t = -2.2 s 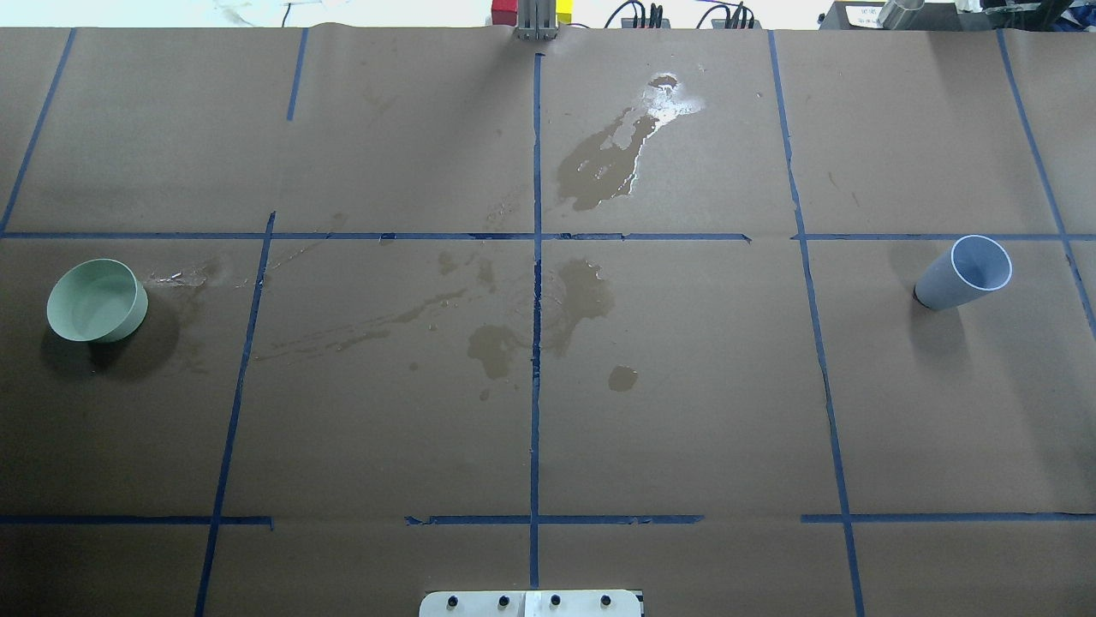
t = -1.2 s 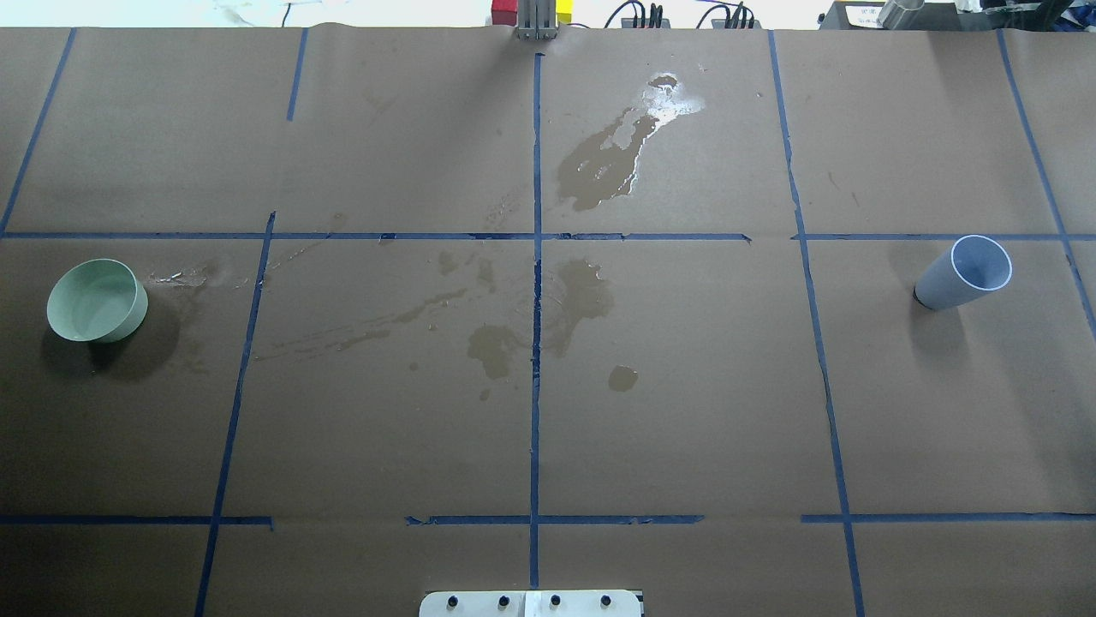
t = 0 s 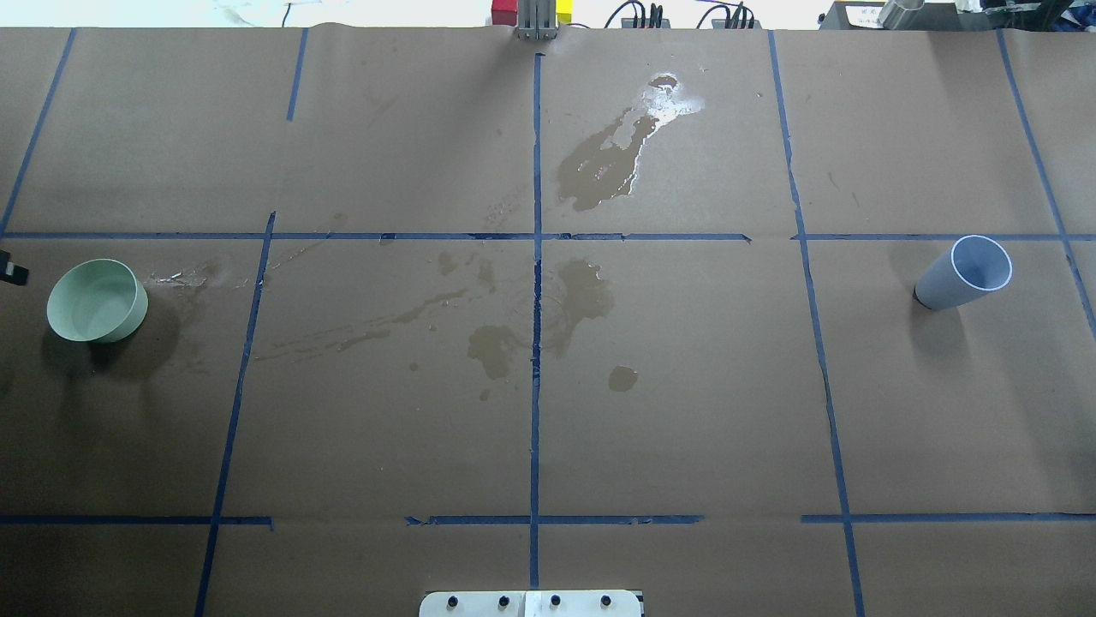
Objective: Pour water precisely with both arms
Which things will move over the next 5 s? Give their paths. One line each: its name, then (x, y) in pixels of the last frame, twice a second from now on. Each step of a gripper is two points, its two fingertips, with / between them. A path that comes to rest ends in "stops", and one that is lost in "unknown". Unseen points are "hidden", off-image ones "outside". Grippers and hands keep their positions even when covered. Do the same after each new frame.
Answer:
light green bowl: (96, 302) (96, 302) (96, 302) (109, 308) (167, 281) (272, 238) (402, 240) (487, 271) (526, 288) stops
robot's left gripper: outside/(19, 278) (15, 300)/(75, 298) (41, 314)/(86, 314) (79, 315)/(81, 315) (132, 290)/(134, 290) (250, 236)/(252, 236) (390, 260)/(392, 260) (476, 286)/(478, 286) (489, 303)/(491, 302) (472, 298)/(508, 294) (395, 266)/(457, 257)

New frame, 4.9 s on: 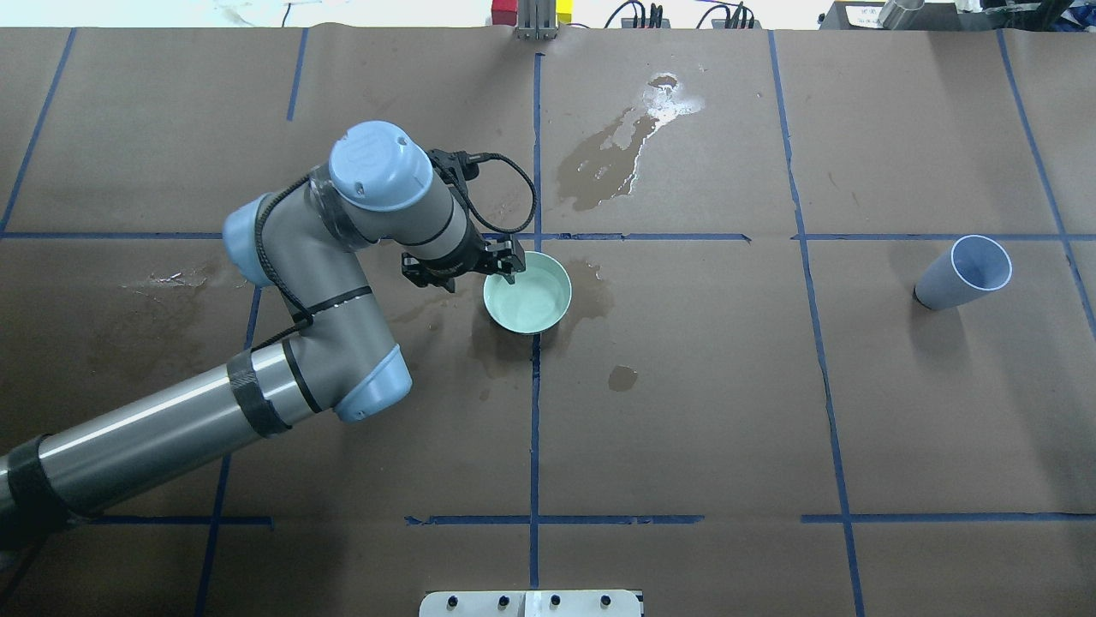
robot's left gripper: (424, 274)/(484, 264) (330, 250)/(392, 244) (307, 248)/(370, 242) stops
robot's right gripper: outside outside (1047, 243)/outside (1011, 278)/(1077, 267) (982, 298)/(1045, 288) (963, 315)/(1024, 306) (942, 316)/(1004, 307) (921, 306)/(980, 297) (923, 302)/(983, 293) (923, 290)/(984, 282) (927, 281)/(989, 273)

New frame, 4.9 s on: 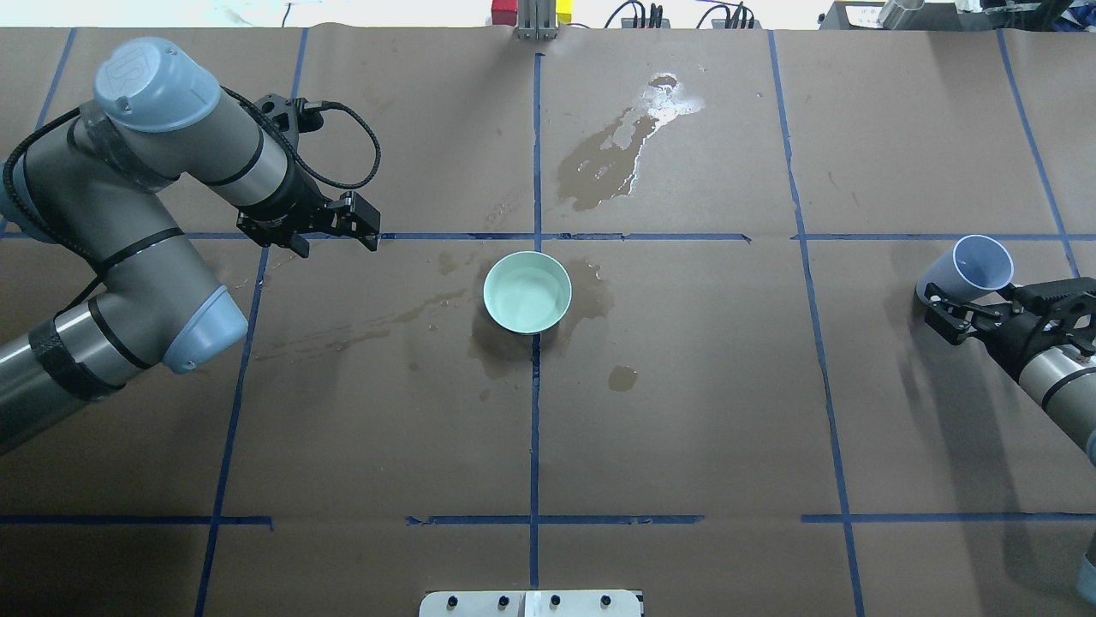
tall blue cup: (966, 273) (961, 264) (961, 259) (968, 248) (944, 216) (881, 177) (767, 171) (672, 198) (627, 223) (605, 241) (608, 242)
robot's right gripper: (931, 285)/(993, 276) (909, 271)/(970, 263) (915, 265)/(974, 257) (928, 250)/(978, 244) (912, 220)/(966, 205) (840, 189)/(897, 167) (722, 186)/(777, 162) (626, 227)/(676, 200) (604, 253)/(649, 224) (601, 254)/(635, 218) (605, 249)/(630, 209)

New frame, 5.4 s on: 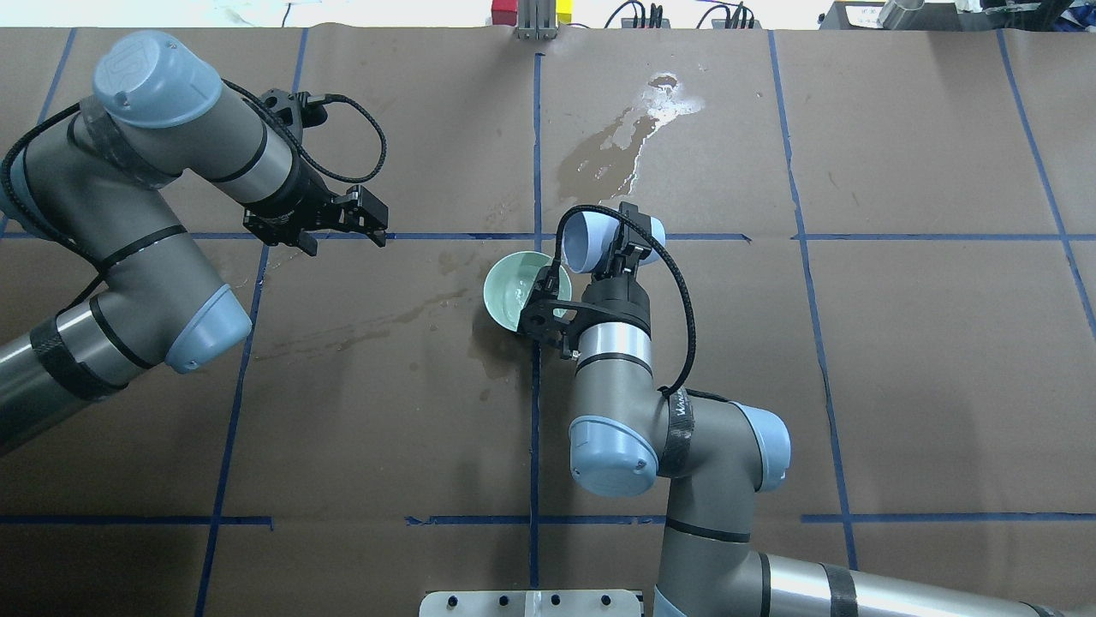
tall blue cup: (611, 242) (611, 240) (613, 240) (613, 240) (613, 240) (609, 239) (598, 234) (586, 230) (579, 220) (604, 210) (715, 218)
robot's right gripper: (605, 247)/(626, 206) (605, 247)/(626, 206) (606, 246)/(625, 205) (606, 247)/(625, 205) (606, 247)/(625, 206) (604, 246)/(624, 205) (594, 242)/(619, 201) (580, 240)/(616, 202) (560, 236)/(613, 209) (572, 222)/(632, 214) (688, 208)/(746, 203)

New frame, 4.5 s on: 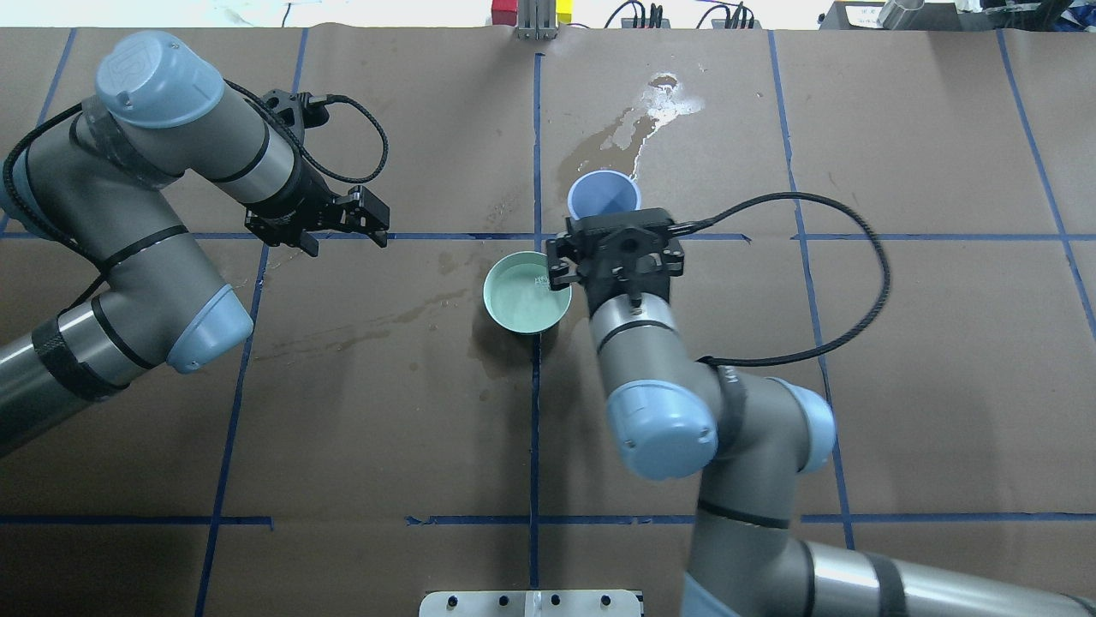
tall blue cup: (605, 209) (720, 218) (835, 227) (923, 240) (938, 249) (944, 252) (944, 252) (945, 256) (947, 260) stops
robot's right gripper: (575, 221)/(635, 214) (693, 208)/(751, 203) (825, 222)/(881, 214) (883, 243)/(934, 235) (901, 254)/(951, 246) (904, 253)/(955, 246) (906, 254)/(957, 247) (910, 257)/(960, 250) (905, 260)/(964, 251) (913, 261)/(972, 253) (925, 267)/(983, 259)

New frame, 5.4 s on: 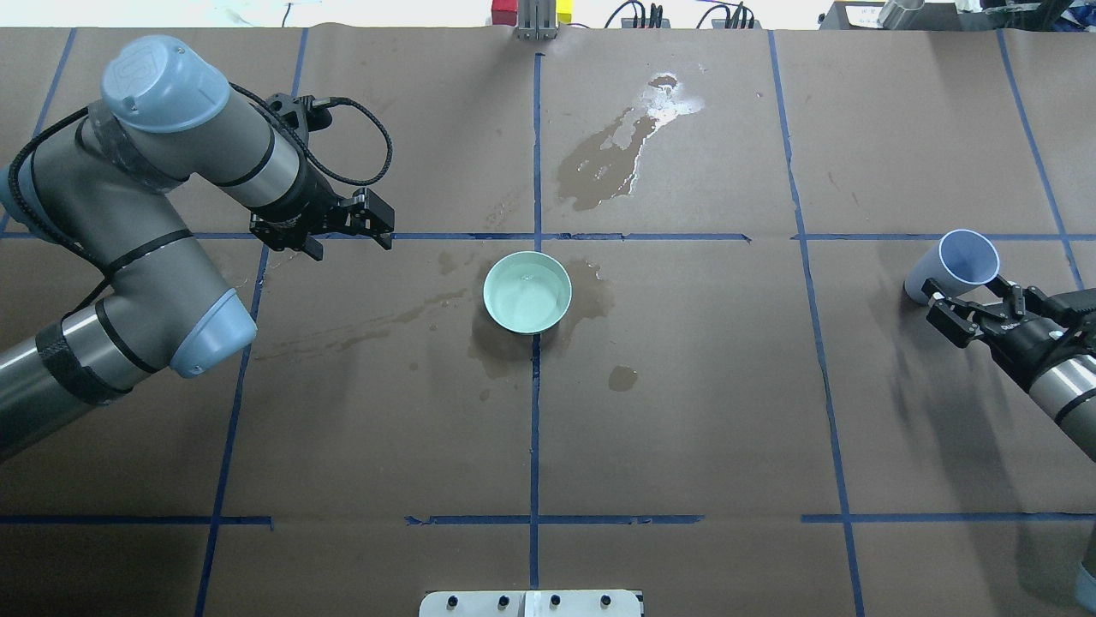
robot's left gripper: (323, 254)/(386, 244) (325, 253)/(388, 243) (330, 255)/(393, 245) (357, 265)/(420, 252) (389, 272)/(452, 256) (404, 280)/(468, 263) (416, 292)/(478, 274) (445, 312)/(505, 293) (465, 316)/(510, 302) (490, 315)/(495, 313) (489, 303)/(490, 302)
robot's right gripper: (929, 283)/(985, 275) (976, 319)/(1024, 307) (1026, 315)/(1072, 302) outside outside outside outside outside stops

